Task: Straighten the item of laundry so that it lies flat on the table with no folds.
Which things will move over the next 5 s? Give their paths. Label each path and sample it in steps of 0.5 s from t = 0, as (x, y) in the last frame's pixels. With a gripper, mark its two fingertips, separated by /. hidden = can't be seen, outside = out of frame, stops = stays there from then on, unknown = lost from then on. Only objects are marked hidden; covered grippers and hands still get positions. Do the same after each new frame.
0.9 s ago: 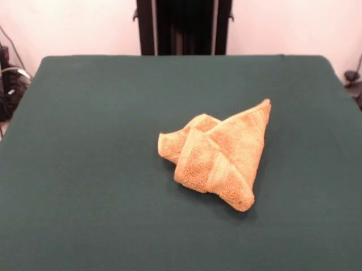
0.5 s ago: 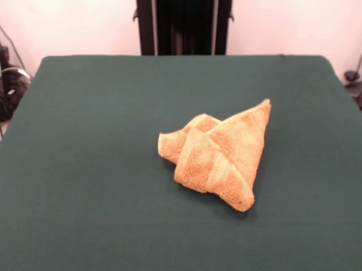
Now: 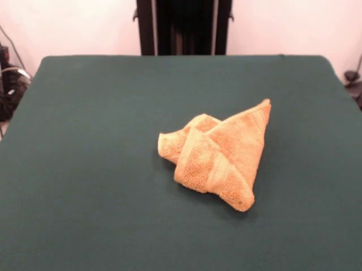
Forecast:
robot gripper: outside (191, 76)/(227, 78) (200, 82)/(235, 84) (211, 89)/(246, 90) (228, 94)/(263, 96) (274, 92)/(312, 96) (306, 102)/(343, 109) (293, 111)/(325, 120) (268, 102)/(296, 113) (240, 95)/(265, 107) (214, 97)/(236, 109)

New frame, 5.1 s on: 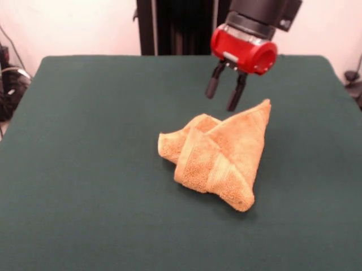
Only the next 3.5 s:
robot gripper: (209, 98)/(230, 111) (213, 108)/(233, 121) (240, 107)/(260, 119) (242, 113)/(261, 124) (238, 123)/(256, 133) (239, 123)/(256, 131) (242, 123)/(248, 127) (242, 122)/(248, 126)

